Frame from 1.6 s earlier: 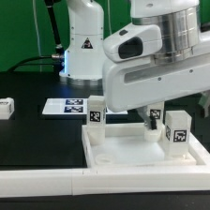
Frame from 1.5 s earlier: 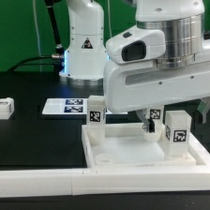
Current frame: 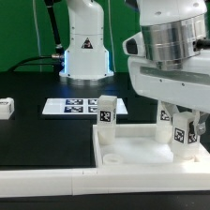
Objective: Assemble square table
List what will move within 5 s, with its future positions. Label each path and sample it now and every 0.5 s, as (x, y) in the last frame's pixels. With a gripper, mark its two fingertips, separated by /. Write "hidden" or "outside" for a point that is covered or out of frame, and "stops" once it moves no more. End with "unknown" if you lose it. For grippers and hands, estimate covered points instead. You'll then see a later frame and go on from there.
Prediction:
white table leg with tags: (185, 138) (188, 139) (187, 139) (188, 139) (190, 139) (184, 139) (183, 140) (184, 140) (184, 140) (185, 140) (186, 140)
gripper: (180, 127)/(194, 132) (186, 128)/(199, 133) (176, 125)/outside (175, 132)/outside (181, 131)/(207, 128) (173, 131)/(192, 131) (175, 129)/(187, 132) (171, 133)/(203, 133) (166, 136)/(208, 132) (175, 134)/(208, 129) (178, 132)/(198, 132)

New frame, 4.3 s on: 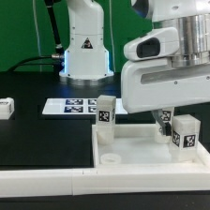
gripper: (171, 134)/outside (178, 133)/(198, 132) (180, 131)/(195, 135) (181, 130)/(195, 136) (167, 131)/(207, 133) (166, 134)/(208, 129) (172, 136)/(198, 131) (177, 133)/(196, 132) (175, 129)/(190, 133) (178, 128)/(191, 134) (164, 130)/(205, 136)

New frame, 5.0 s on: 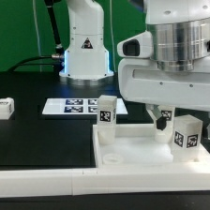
white square tabletop: (146, 149) (146, 149) (146, 149) (140, 147) (135, 145) stops
white table leg with tags: (107, 120) (107, 120) (107, 120) (106, 118) (106, 115) stops
white table leg with tags: (186, 141) (186, 141) (187, 141) (178, 141) (169, 141) stops
gripper: (164, 130)/(205, 136) (168, 131)/outside (177, 132)/(205, 129) (172, 130)/(191, 132) (161, 129)/(181, 133) (152, 128)/(191, 135) (151, 127)/(192, 136) (140, 97)/(183, 100) (122, 83)/(167, 81) (90, 92)/(129, 87) (36, 89)/(75, 85)

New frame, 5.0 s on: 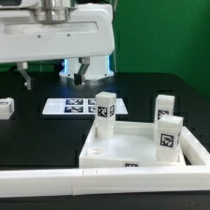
white table leg with tags: (4, 108) (4, 108) (4, 108) (4, 108) (4, 108) (4, 108) (4, 108) (4, 108) (5, 107) (6, 103) (7, 98)
gripper: (36, 89)/(75, 85) (34, 89)/(73, 85) outside/(17, 98) outside/(17, 101) outside/(20, 101) outside/(18, 105) outside/(17, 104) outside/(17, 105) outside/(12, 106) outside/(9, 106) outside/(12, 98)

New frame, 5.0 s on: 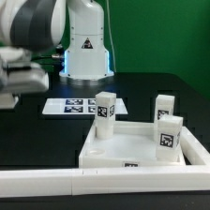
white table leg with tags: (7, 98) (7, 85) (12, 78) (20, 74) (54, 76) (65, 77) (107, 100) (121, 110) (98, 113) (92, 123) (101, 126)
gripper: outside/(12, 98) outside/(11, 83) (7, 68)/(23, 67) (5, 69)/(22, 68) (49, 63)/(68, 64) (43, 59)/(62, 60) (85, 90)/(104, 90) (113, 98)/(132, 98) (88, 103)/(107, 103) (84, 112)/(103, 113) (93, 115)/(112, 116)

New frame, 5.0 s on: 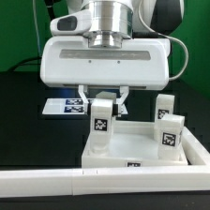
white square tabletop: (136, 145) (132, 144) (130, 144) (130, 144) (130, 144) (130, 144) (131, 144) (136, 143) (145, 147) (146, 149) (146, 149)
white table leg with tags: (106, 116) (101, 116) (99, 116) (99, 116) (99, 116) (99, 116) (99, 116) (100, 116) (106, 119) hidden (107, 120)
white table leg with tags: (164, 118) (159, 117) (157, 117) (156, 117) (156, 117) (156, 117) (156, 117) (158, 116) (164, 118) stops
white table leg with tags: (171, 139) (168, 139) (168, 138) (168, 138) (168, 138) (168, 138) (169, 138) (176, 136) (185, 139) (186, 141) (186, 141)
white table leg with tags: (101, 126) (98, 131) (98, 133) (98, 133) (98, 133) (98, 133) (98, 133) (103, 132) (113, 135) (114, 137) (114, 137)
gripper: (93, 115)/(112, 116) (91, 120)/(109, 121) (87, 120)/(111, 122) (79, 120)/(120, 123) (78, 116)/(121, 116) (77, 122)/(120, 120) (82, 130)/(114, 130) (90, 129)/(107, 132) (100, 129)/(109, 135) (103, 129)/(104, 135) (104, 125)/(129, 135)

